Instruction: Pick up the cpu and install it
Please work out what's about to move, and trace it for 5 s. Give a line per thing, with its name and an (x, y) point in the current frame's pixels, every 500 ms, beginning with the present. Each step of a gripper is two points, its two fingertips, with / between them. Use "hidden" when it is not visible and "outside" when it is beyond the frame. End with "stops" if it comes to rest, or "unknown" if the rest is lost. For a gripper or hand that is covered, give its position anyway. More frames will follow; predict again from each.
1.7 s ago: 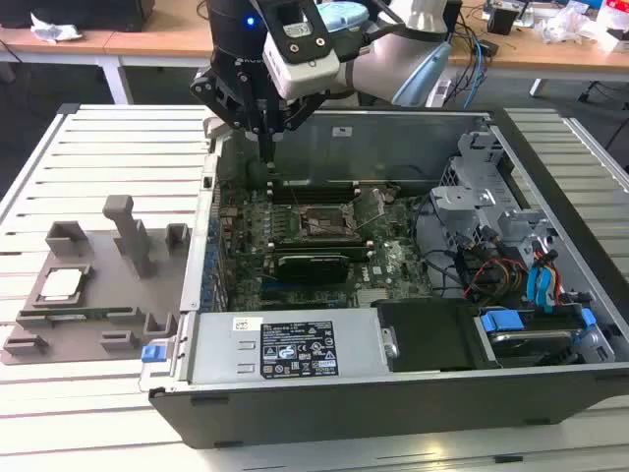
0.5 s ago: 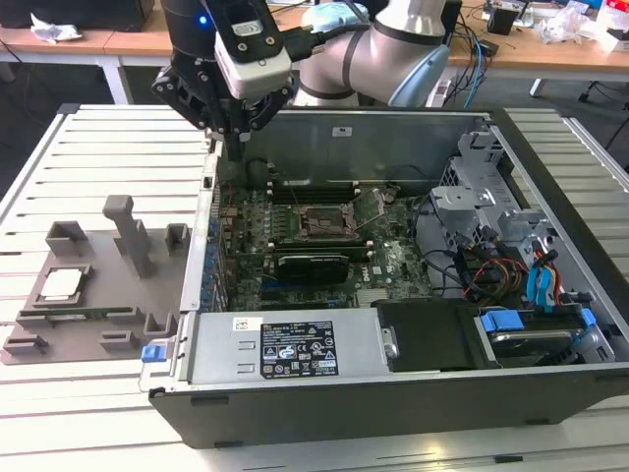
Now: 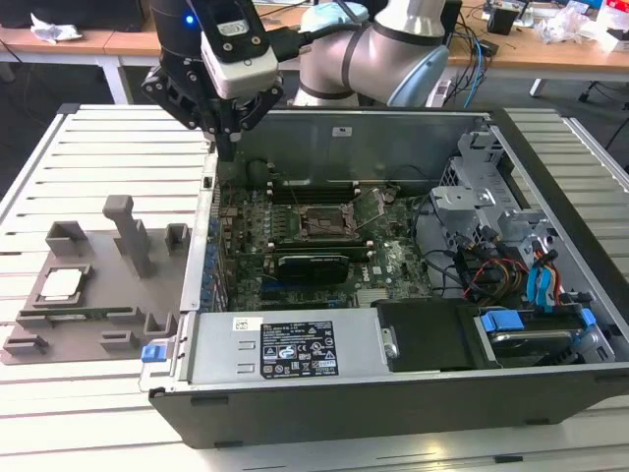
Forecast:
gripper: (231, 158)/(230, 158) (220, 158)/(219, 158) (208, 158)/(207, 158) (195, 158)/(194, 158) (182, 159)/(181, 158) (167, 159)/(167, 159) (158, 159)/(158, 159) (149, 159)/(148, 159) (140, 159)/(140, 159) (131, 159)/(130, 159) (121, 159)/(120, 159)

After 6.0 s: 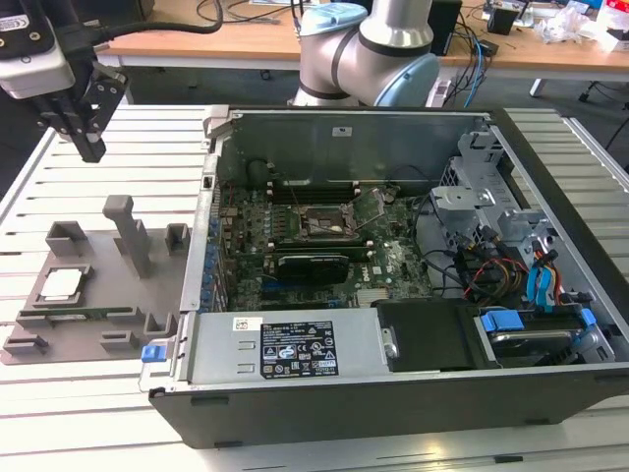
gripper: (100, 160)/(99, 160) (90, 160)/(90, 160) (80, 160)/(79, 160) (69, 160)/(69, 160) (55, 160)/(55, 160) (40, 160)/(39, 160) (30, 160)/(29, 160) (17, 160)/(17, 160) (4, 161)/(4, 161) outside outside

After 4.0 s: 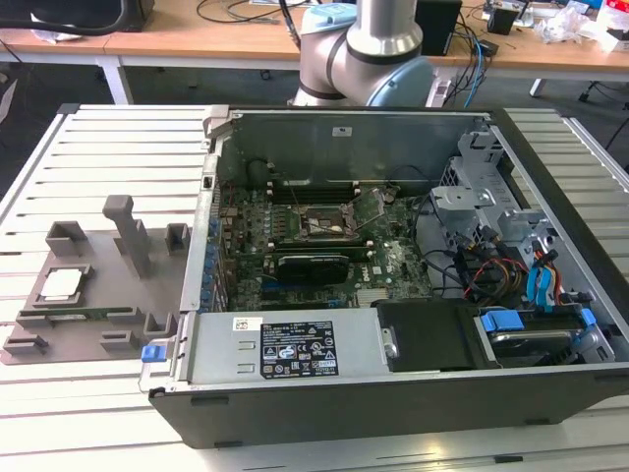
gripper: (4, 161)/(4, 161) outside outside outside outside outside outside outside outside (10, 161)/outside (19, 159)/outside

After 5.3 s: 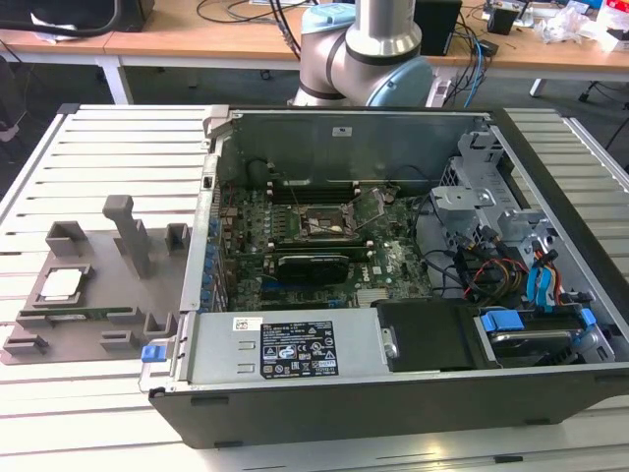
gripper: (20, 160)/outside (22, 162)/outside (24, 166)/outside (26, 169)/outside (27, 171)/outside (29, 173)/outside (30, 175)/outside (31, 177)/outside (33, 179)/outside (34, 181)/outside (35, 183)/outside

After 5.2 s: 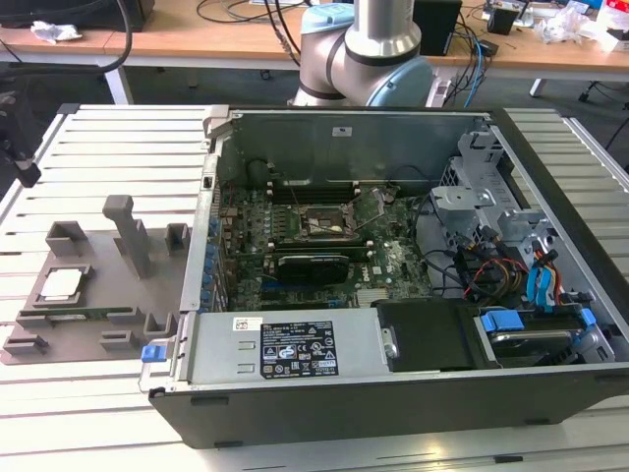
gripper: (36, 184)/outside (37, 187)/outside (39, 189)/outside (40, 191)/outside (41, 193)/outside (43, 195)/outside (44, 197)/outside (47, 201)/outside (48, 204)/outside (50, 206)/(1, 205) (51, 208)/(2, 207)

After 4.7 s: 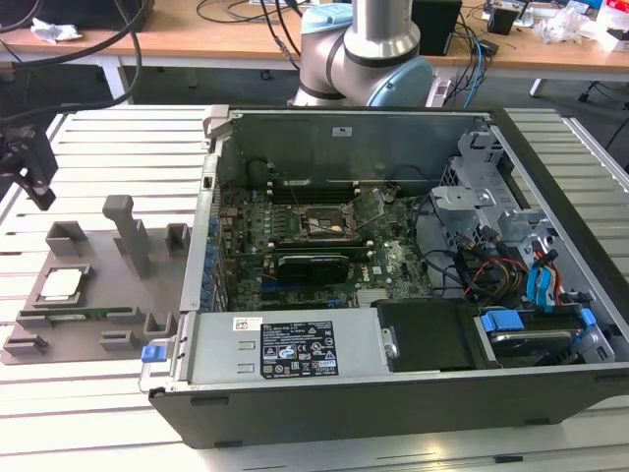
gripper: (50, 207)/(2, 206) (52, 209)/(3, 208) (53, 211)/(5, 210) (54, 213)/(6, 212) (55, 215)/(8, 214) (57, 217)/(9, 216) (58, 219)/(11, 218) (60, 222)/(13, 221) (64, 228)/(18, 227) (65, 230)/(19, 229) (66, 232)/(21, 231)

